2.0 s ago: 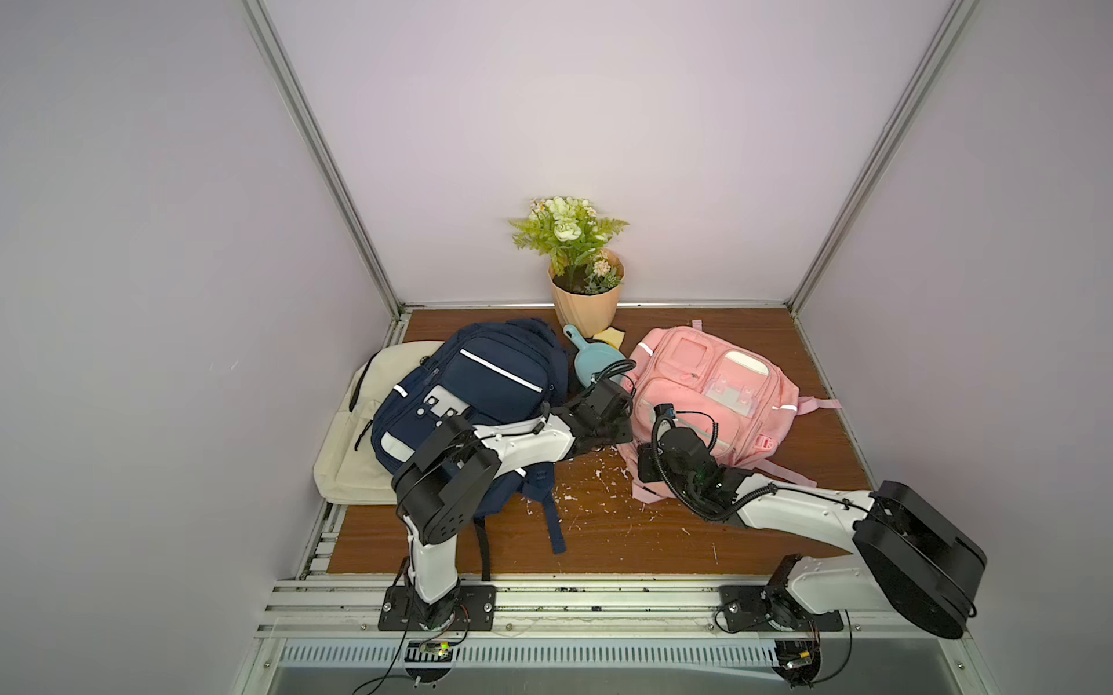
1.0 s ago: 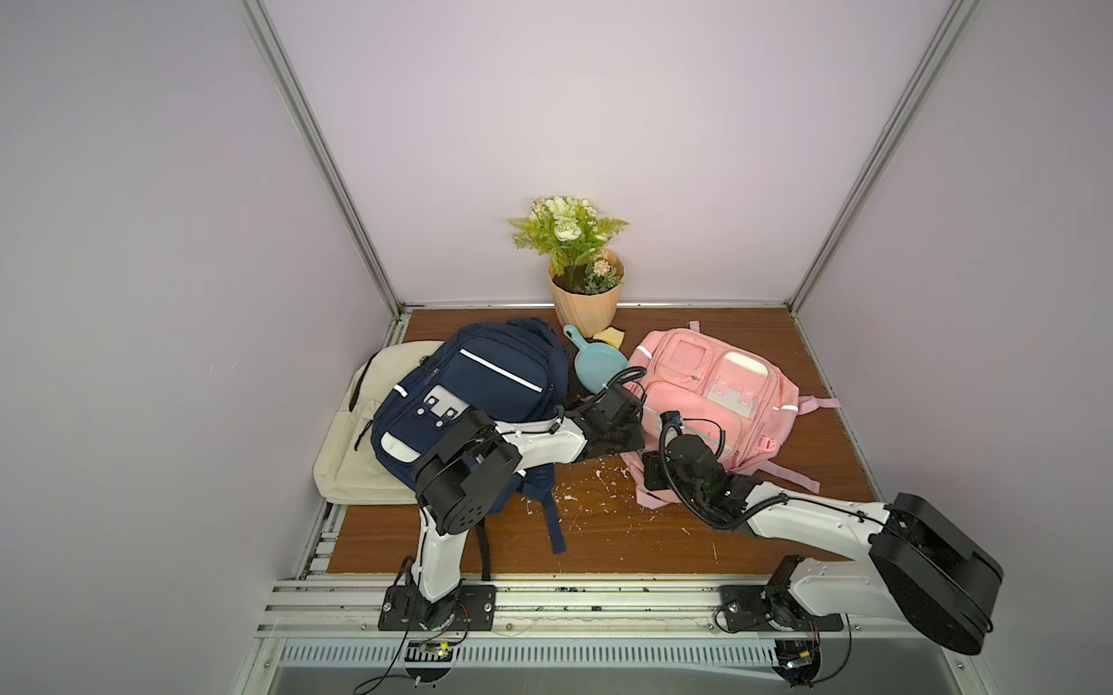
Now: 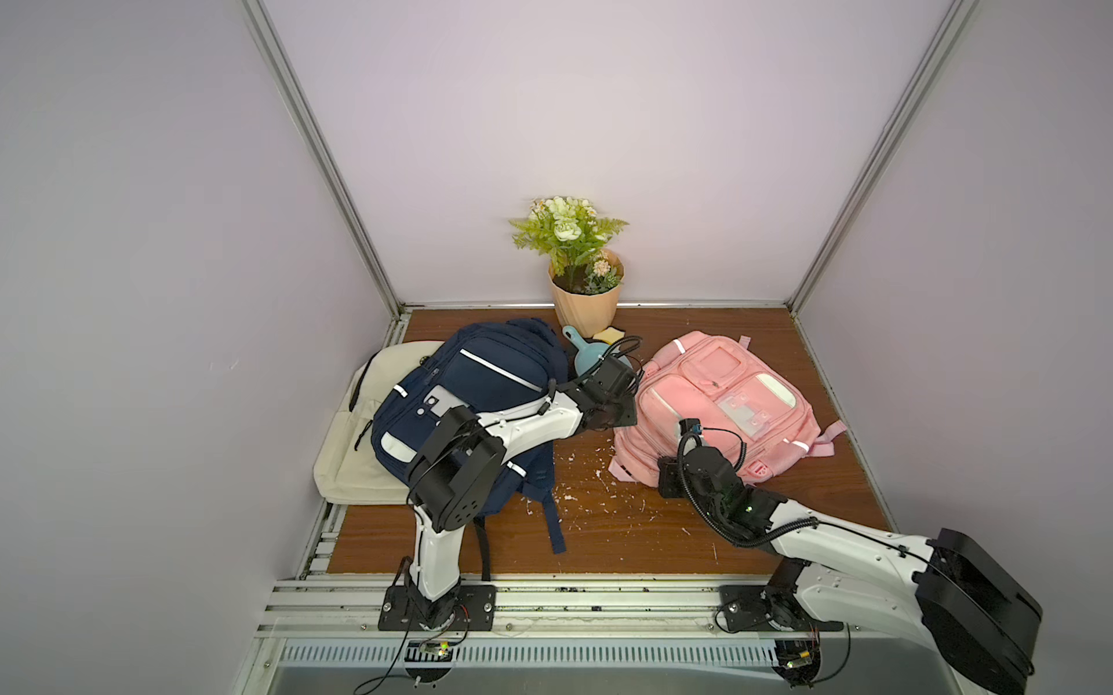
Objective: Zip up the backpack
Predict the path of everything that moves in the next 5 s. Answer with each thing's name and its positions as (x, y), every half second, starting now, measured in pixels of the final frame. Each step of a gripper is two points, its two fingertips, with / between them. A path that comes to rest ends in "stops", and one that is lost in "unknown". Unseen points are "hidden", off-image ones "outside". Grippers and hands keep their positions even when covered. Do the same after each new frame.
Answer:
left gripper: (638, 419)/(637, 412) (648, 433)/(646, 426) (659, 445)/(657, 438) (656, 410)/(652, 403) (647, 424)/(645, 417) (647, 426)/(645, 419) (647, 428)/(645, 421) (650, 433)/(648, 426) (665, 455)/(663, 447) (680, 476)/(678, 467) (662, 445)/(660, 437)
right gripper: (659, 488)/(661, 481) (657, 488)/(659, 481) (657, 490)/(659, 483) (676, 493)/(678, 487) (675, 495)/(676, 488) (684, 495)/(686, 488) (693, 494)/(696, 487) (702, 493)/(706, 486) (708, 489)/(712, 482) stops

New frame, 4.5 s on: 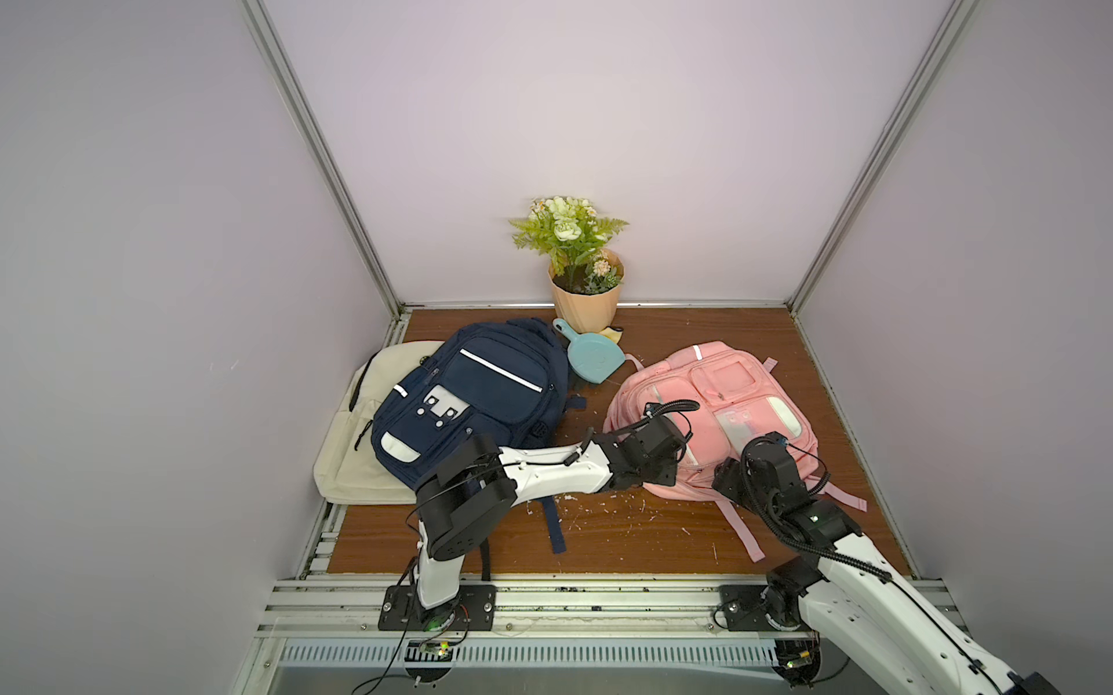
pink backpack: (710, 422) (710, 423) (710, 424) (703, 424) (678, 421) (675, 429) (675, 429) (676, 428) (656, 423) (653, 420) (666, 417)
left gripper: (680, 476)/(678, 467) (662, 445)/(660, 437) (644, 414)/(642, 407) (641, 431)/(640, 424) (652, 479)/(652, 471) (649, 452)/(647, 443) (620, 421)/(618, 414) (624, 415)/(622, 408) (608, 451)/(606, 443) (614, 463)/(612, 454) (624, 457)/(623, 450)
right gripper: (715, 485)/(718, 478) (712, 490)/(715, 483) (708, 494)/(712, 487) (715, 491)/(719, 484) (720, 458)/(724, 451) (722, 442)/(725, 435) (717, 467)/(721, 460) (725, 474)/(728, 467) (717, 438)/(721, 431) (700, 429)/(704, 423) (654, 483)/(661, 476)

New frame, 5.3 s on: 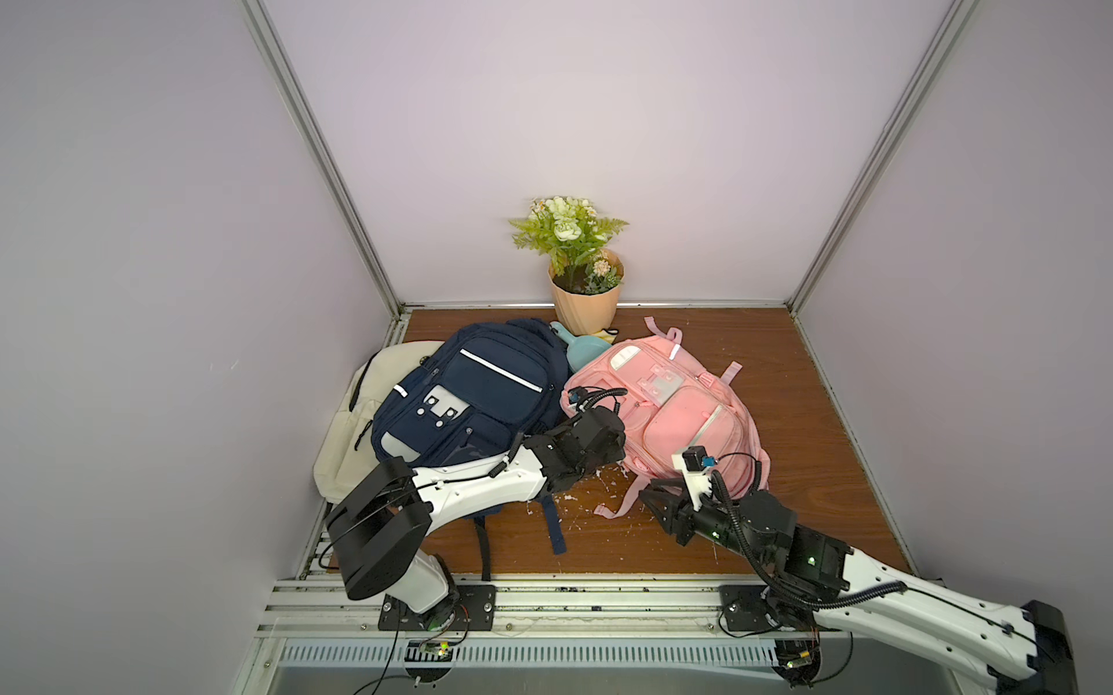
pink backpack: (668, 419) (670, 419) (674, 419) (676, 419) (676, 419) (676, 417) (674, 414) (672, 414) (679, 411) (690, 404) (693, 403)
left gripper: (626, 457)/(624, 450) (627, 459)/(625, 452) (630, 462)/(629, 455) (633, 462)/(631, 455) (635, 458)/(633, 451) (633, 445)/(631, 438) (621, 435)/(620, 428) (628, 460)/(626, 453) (646, 454)/(645, 447) (654, 424)/(652, 417) (654, 422)/(652, 415)
right gripper: (640, 495)/(650, 485) (636, 493)/(645, 484) (632, 482)/(640, 474) (634, 475)/(642, 469) (638, 474)/(645, 469) (644, 483)/(651, 478) (657, 499)/(662, 494) (654, 500)/(659, 494) (656, 495)/(661, 490) (664, 493)/(670, 488) (665, 493)/(670, 488)

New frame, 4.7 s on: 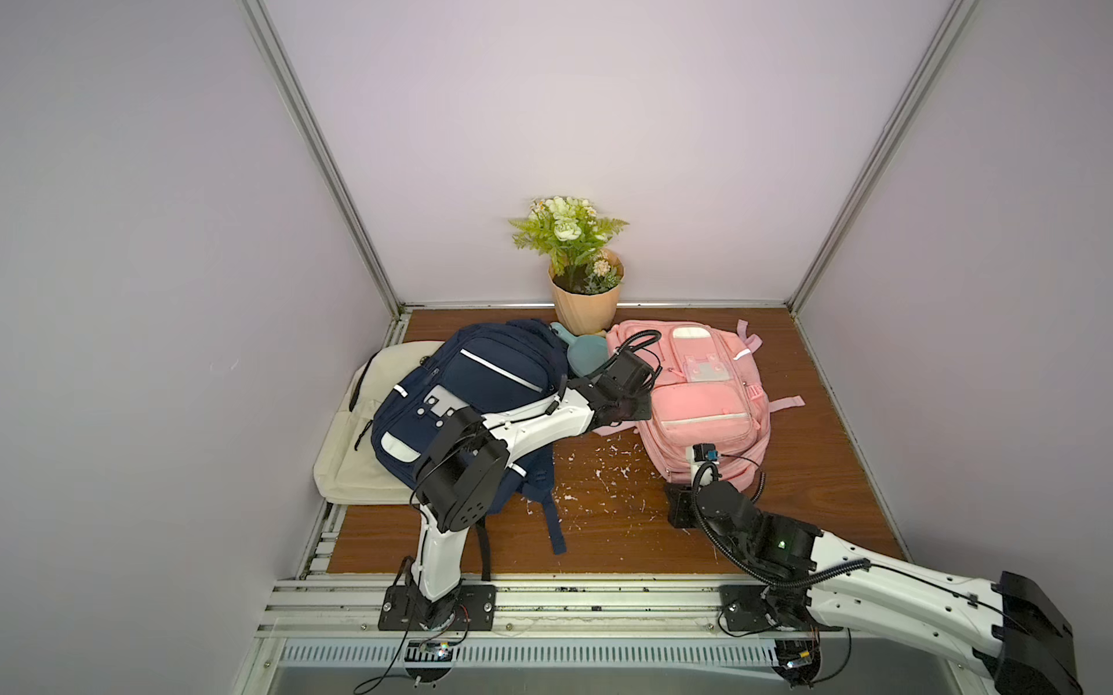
teal plastic scoop: (586, 351) (586, 352) (586, 352) (586, 353) (590, 351) (593, 349) (593, 349) (593, 349) (595, 345) (604, 341) (609, 338)
left gripper: (654, 414)/(652, 407) (654, 426)/(652, 419) (654, 438)/(652, 431) (656, 443)/(654, 436) (653, 425)/(652, 418) (633, 429)/(631, 422) (641, 458)/(639, 451) (643, 449)/(642, 442) (634, 435)/(632, 428) (630, 422)/(628, 415) (630, 444)/(629, 437)
right gripper: (668, 493)/(673, 488) (663, 493)/(669, 488) (659, 492)/(664, 487) (659, 490)/(664, 485) (671, 489)/(676, 484) (652, 485)/(657, 480) (639, 483)/(644, 478) (671, 483)/(676, 478) (685, 488)/(690, 483) (658, 480)/(663, 475) (636, 476)/(642, 471)

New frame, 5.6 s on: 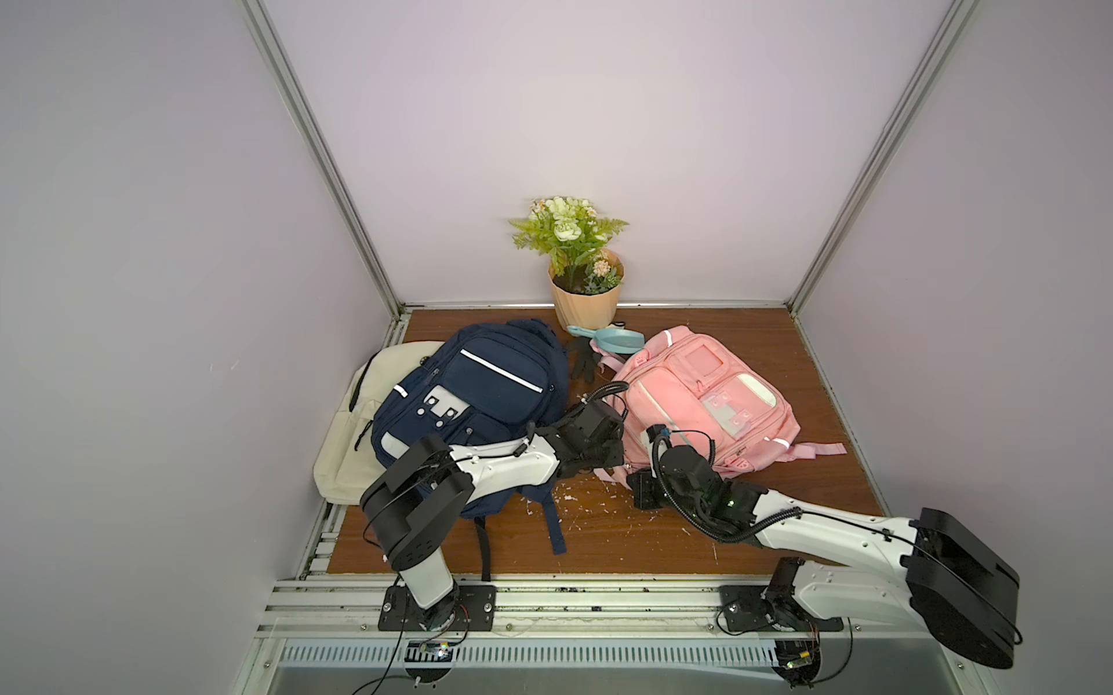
pink backpack: (701, 405) (689, 408) (680, 410) (680, 412) (680, 412) (671, 414) (676, 408) (660, 419) (645, 432) (646, 437) (669, 434)
teal plastic scoop: (609, 339) (609, 337) (609, 337) (609, 337) (609, 337) (609, 335) (614, 330) hidden hidden (635, 335) hidden
left gripper: (624, 460)/(623, 453) (603, 441)/(602, 434) (595, 435)/(594, 428) (617, 469)/(615, 462) (611, 467)/(609, 460) (592, 451)/(590, 444) (607, 441)/(605, 434) (595, 427)/(591, 419) (588, 417)/(583, 408) (589, 397)/(585, 388) (595, 411)/(593, 402)
right gripper: (628, 481)/(633, 476) (661, 492)/(666, 487) (661, 498)/(666, 493) (653, 497)/(658, 491) (659, 496)/(665, 491) (683, 501)/(688, 496) (680, 473)/(687, 468) (679, 412)/(686, 408) (672, 372)/(680, 368) (684, 367)/(691, 362) (721, 370)/(724, 361)

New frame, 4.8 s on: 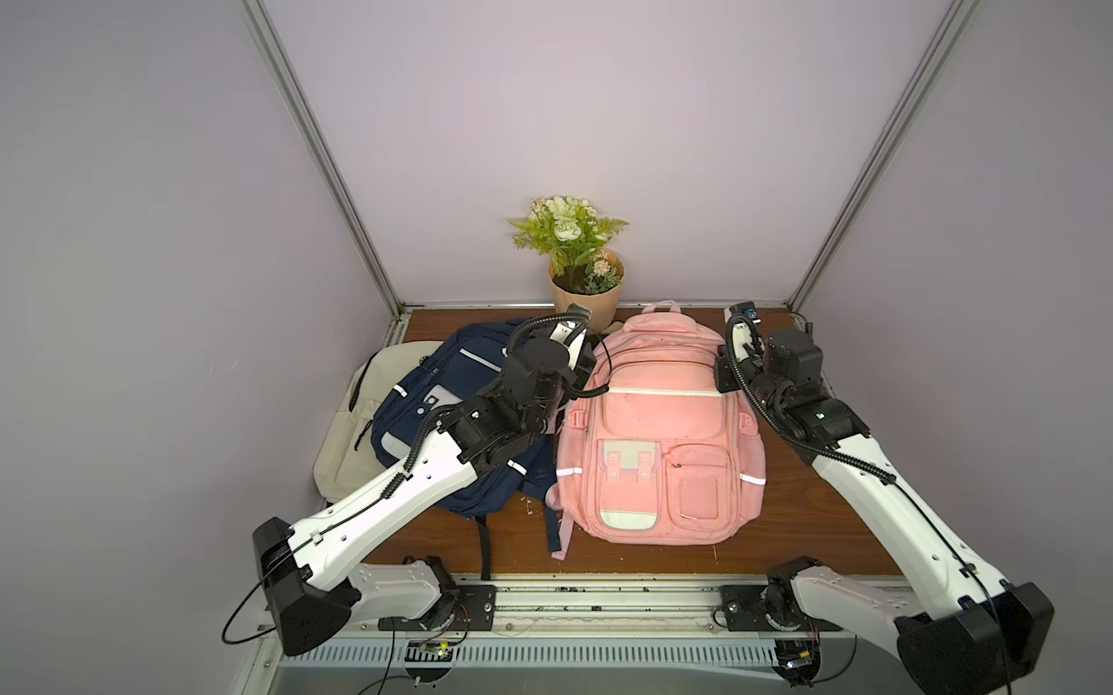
pink backpack: (661, 431) (680, 438) (687, 448) (739, 445) (758, 446) stops
left gripper: (591, 372)/(588, 363) (600, 469)/(600, 460) (617, 469)/(617, 460) (674, 471)/(674, 462) (681, 474)/(681, 464) (570, 414)/(564, 408) (467, 369)/(457, 369) (434, 375)/(426, 379) (432, 387)/(425, 393) (444, 400)/(436, 406) (441, 385)/(432, 391)
right gripper: (717, 368)/(720, 360) (727, 372)/(730, 363) (723, 368)/(727, 360) (742, 413)/(749, 397) (747, 421)/(754, 403) (670, 440)/(673, 425) (586, 459)/(586, 445) (541, 469)/(542, 453) (533, 472)/(535, 457) (544, 456)/(546, 443) (538, 452)/(540, 439)

